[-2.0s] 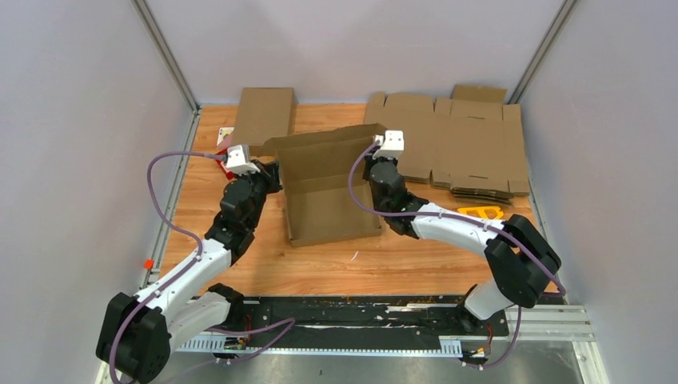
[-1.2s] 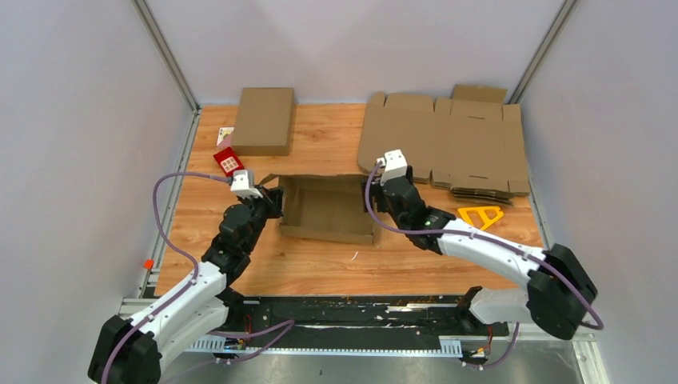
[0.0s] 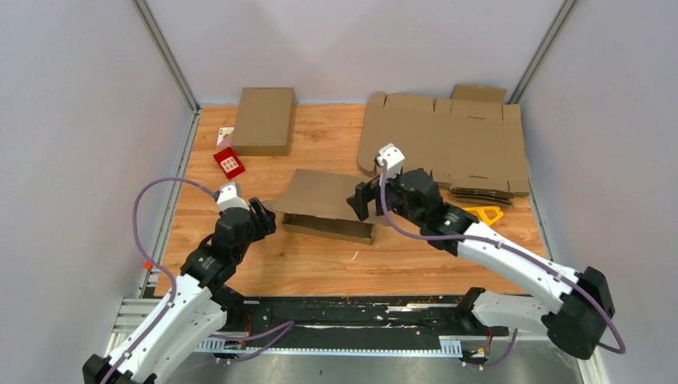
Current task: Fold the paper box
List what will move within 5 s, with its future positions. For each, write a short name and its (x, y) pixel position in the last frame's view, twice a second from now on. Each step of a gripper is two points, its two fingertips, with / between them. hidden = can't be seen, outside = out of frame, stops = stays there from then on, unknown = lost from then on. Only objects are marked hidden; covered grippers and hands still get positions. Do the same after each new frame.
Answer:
brown cardboard box with flaps: (329, 206) (329, 210) (329, 211) (339, 212) (353, 213) stops
robot's left gripper: (256, 219)/(272, 213) (250, 207)/(267, 202) (275, 209)/(286, 208) (283, 215)/(292, 213) (296, 220)/(306, 219) (287, 229)/(300, 229) (286, 230)/(304, 232) (288, 231)/(308, 234) (285, 229)/(305, 231) (294, 224)/(311, 226) (305, 229)/(314, 230)
robot's right gripper: (348, 199)/(373, 183) (352, 214)/(369, 206) (353, 217)/(368, 209) (360, 220)/(381, 210) (366, 213)/(389, 204) (360, 216)/(383, 204) (353, 219)/(366, 210) (350, 220)/(358, 216) stops

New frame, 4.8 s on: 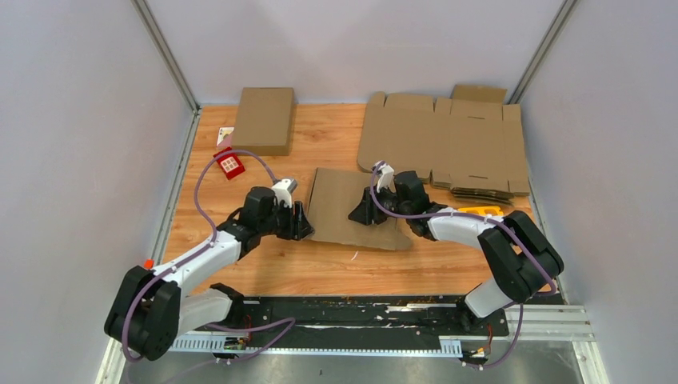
brown cardboard box with flaps: (355, 209) (355, 209) (355, 209) (355, 209) (355, 209) (354, 210) (349, 218) (344, 224) stops
robot's right gripper: (350, 215)/(356, 213) (350, 216)/(356, 213) (350, 216)/(356, 213) (351, 216)/(361, 211) (358, 177)/(381, 172) (360, 179)/(378, 175) (368, 200)/(381, 198) (372, 199)/(379, 199) (378, 193)/(382, 193) (386, 199)/(390, 199) (382, 191)/(393, 192)

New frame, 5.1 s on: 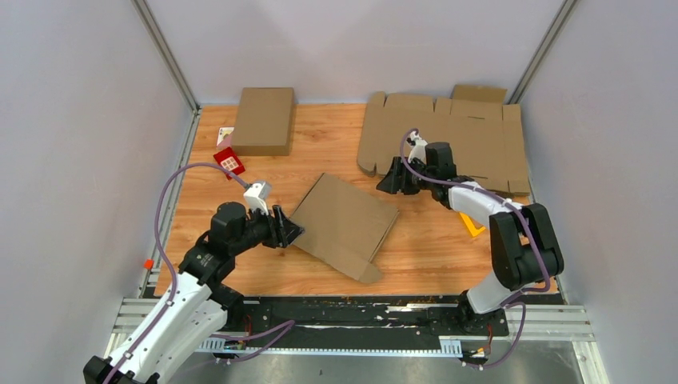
brown cardboard box with flaps: (343, 225) (343, 225) (343, 221) (343, 215) (342, 210) (347, 201) (351, 197) (355, 191) (361, 184) (355, 185) (347, 191)
robot's left gripper: (292, 226)/(303, 228) (291, 226)/(303, 228) (292, 229)/(303, 231) (293, 229)/(304, 231) (293, 229)/(304, 231) (296, 233)/(306, 234) (317, 239)/(317, 239) (346, 211)/(346, 211) (350, 204)/(350, 204) (343, 209)/(343, 209) (337, 221)/(337, 221)
robot's right gripper: (378, 186)/(390, 186) (370, 199)/(381, 198) (373, 195)/(378, 196) (373, 192)/(378, 193) (376, 189)/(381, 189) (385, 185)/(388, 187) (388, 184)/(390, 186) (388, 185)/(390, 186) (373, 201)/(378, 203) (361, 210)/(368, 209) (354, 216)/(362, 213)

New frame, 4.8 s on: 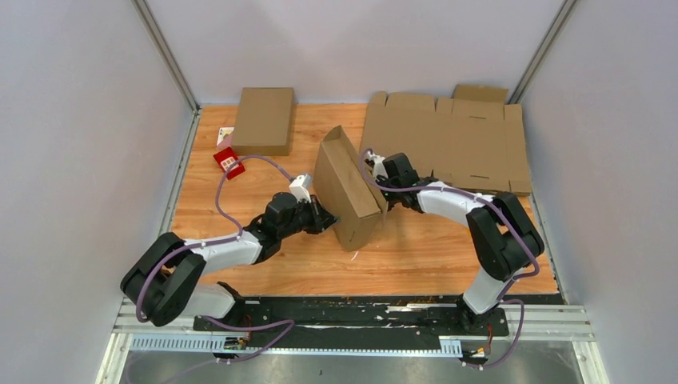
brown cardboard box with flaps: (350, 189) (342, 196) (336, 199) (333, 200) (333, 200) (333, 200) (335, 199) (335, 199) (339, 195) (338, 210) (337, 219)
robot's left gripper: (338, 218)/(338, 218) (335, 224)/(335, 224) (327, 226)/(329, 226) (318, 217)/(323, 217) (308, 200)/(320, 200) (312, 201)/(324, 201) (312, 200)/(324, 200) (314, 200)/(324, 201) (296, 185)/(308, 185) (279, 176)/(297, 179) (281, 179)/(294, 181)
robot's right gripper: (356, 213)/(364, 211) (352, 217)/(361, 213) (355, 208)/(366, 203) (363, 188)/(383, 179) (346, 214)/(367, 195) (353, 222)/(371, 209) (355, 224)/(376, 209) (337, 233)/(362, 212) (362, 231)/(379, 217) (367, 248)/(380, 230) (359, 248)/(377, 221)

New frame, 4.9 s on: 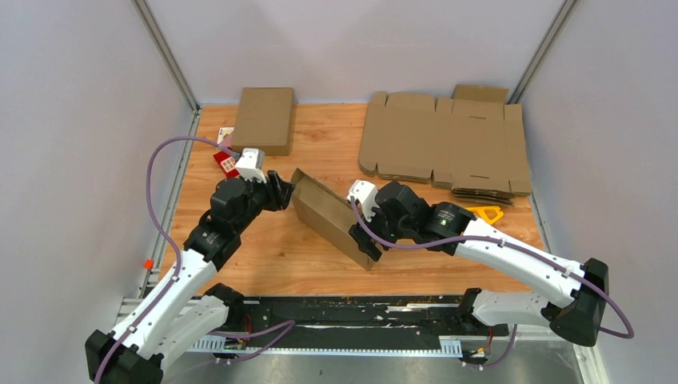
robot's left gripper: (280, 182)/(294, 183) (286, 176)/(297, 177) (291, 175)/(297, 176) stops
robot's right gripper: (360, 248)/(376, 225) (366, 241)/(392, 219) (380, 237)/(397, 230) (379, 232)/(383, 231) (380, 225)/(385, 226) (380, 224)/(385, 225) (385, 220)/(389, 221) (386, 221)/(389, 222) (384, 226)/(386, 227) (377, 227)/(407, 229) (377, 214)/(405, 204)

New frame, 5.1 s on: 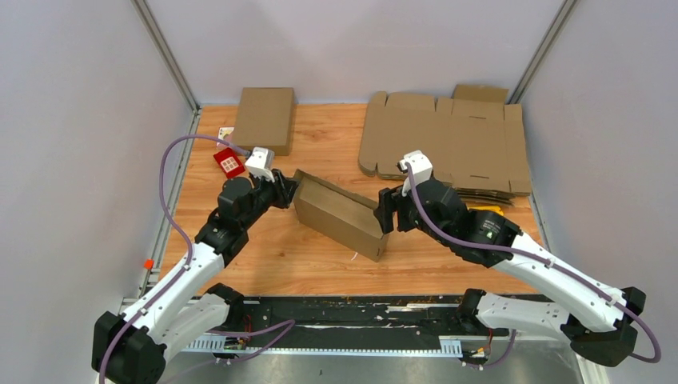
robot's right gripper: (376, 212)/(400, 202) (384, 212)/(393, 209) (385, 219)/(387, 219) (383, 227)/(398, 223) (392, 220)/(396, 219) (395, 214)/(396, 214) (394, 213)/(395, 214) (396, 215)/(397, 216) stops

